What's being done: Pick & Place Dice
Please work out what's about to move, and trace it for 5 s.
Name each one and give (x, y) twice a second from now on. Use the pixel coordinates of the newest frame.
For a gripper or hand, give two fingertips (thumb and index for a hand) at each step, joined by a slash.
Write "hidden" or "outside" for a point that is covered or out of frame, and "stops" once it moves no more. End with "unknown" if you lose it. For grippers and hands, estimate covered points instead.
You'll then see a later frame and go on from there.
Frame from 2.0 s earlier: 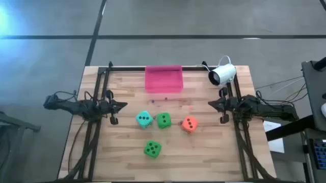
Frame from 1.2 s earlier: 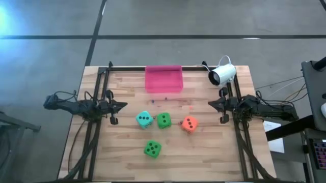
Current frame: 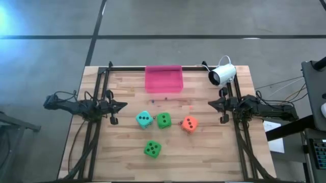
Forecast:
robot's right gripper: (208, 103)/(208, 103) (209, 102)/(209, 102) (214, 98)/(214, 98) (223, 94)/(223, 94) (211, 95)/(211, 95) (201, 99)/(201, 99) (202, 105)/(202, 105) (201, 116)/(201, 116) (200, 116)/(200, 116) (199, 119)/(199, 119) (198, 117)/(198, 117)

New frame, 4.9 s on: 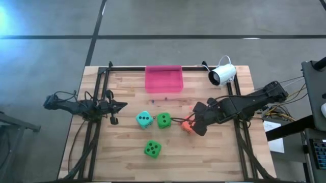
robot's right gripper: (198, 117)/(198, 117) (196, 120)/(197, 119) (192, 125)/(195, 119) (190, 130)/(194, 118) (187, 129)/(192, 117) (188, 129)/(193, 116) (188, 129)/(193, 116) (188, 129)/(193, 117) (188, 129)/(193, 118) (187, 130)/(191, 118) (187, 130)/(190, 120)

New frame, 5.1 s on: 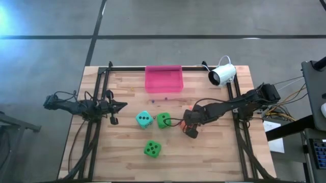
large orange die: (188, 125) (188, 125) (188, 125) (188, 125) (188, 120) (185, 102) (181, 80) (176, 73) (168, 73) (167, 74) (166, 74)
robot's left gripper: (128, 104)/(128, 104) (128, 103)/(128, 104) (128, 104)/(128, 104) (128, 104)/(128, 104) (128, 104)/(128, 104) (128, 104)/(128, 104) (128, 104)/(128, 104) (128, 104)/(128, 104) (127, 103)/(127, 103) (126, 96)/(126, 96) (127, 97)/(127, 98)
robot's right gripper: (187, 130)/(190, 120) (187, 130)/(190, 120) (187, 131)/(190, 120) (187, 131)/(189, 120) (187, 127)/(189, 116) (182, 104)/(185, 92) (182, 86)/(184, 75) (176, 78)/(178, 68) (169, 78)/(169, 68) (165, 80)/(165, 70) (165, 79)/(165, 70)

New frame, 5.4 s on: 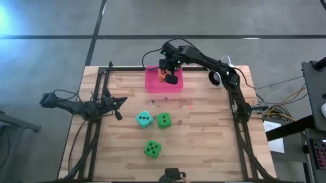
large orange die: (165, 75) (168, 75) (171, 74) (175, 74) (174, 74) stops
hand on the right: (178, 181)/(182, 177) (182, 178)/(187, 174) (187, 175)/(192, 170) (192, 172)/(197, 166) (190, 170)/(195, 162) (189, 169)/(193, 160) (188, 168)/(193, 159) (188, 168)/(193, 159) (189, 169)/(195, 161) (190, 170)/(195, 163) (191, 171)/(196, 163)
robot's right gripper: (165, 80)/(165, 70) (167, 80)/(166, 70) (172, 76)/(173, 67) (174, 78)/(174, 69) (174, 78)/(174, 68) (174, 78)/(174, 68) (174, 78)/(174, 68) (174, 78)/(174, 68) (175, 78)/(174, 68) stops

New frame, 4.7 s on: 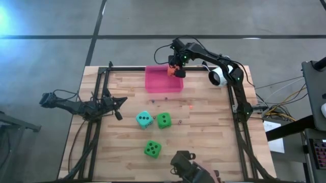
hand on the right: (191, 169)/(195, 162) (192, 171)/(197, 164) (192, 172)/(198, 165) (192, 172)/(198, 165) (193, 173)/(199, 167) (194, 173)/(200, 169) stops
robot's left gripper: (127, 98)/(127, 98) (127, 98)/(127, 98) (127, 98)/(127, 98) (127, 98)/(127, 98) (126, 95)/(126, 95) (130, 83)/(130, 83) (142, 75)/(142, 75) (160, 69)/(160, 69) (168, 69)/(168, 69) (173, 70)/(173, 70) (174, 70)/(174, 70)

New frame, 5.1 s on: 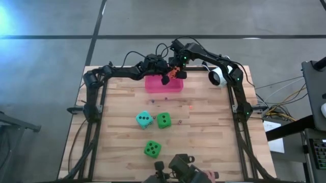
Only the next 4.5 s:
robot's left gripper: (174, 70)/(174, 70) (174, 70)/(174, 70) (173, 71)/(173, 71) (176, 70)/(176, 70) (175, 71)/(175, 71) (174, 72)/(174, 72) (174, 73)/(174, 73) (174, 73)/(174, 73) (173, 75)/(173, 75) (171, 76)/(171, 76)

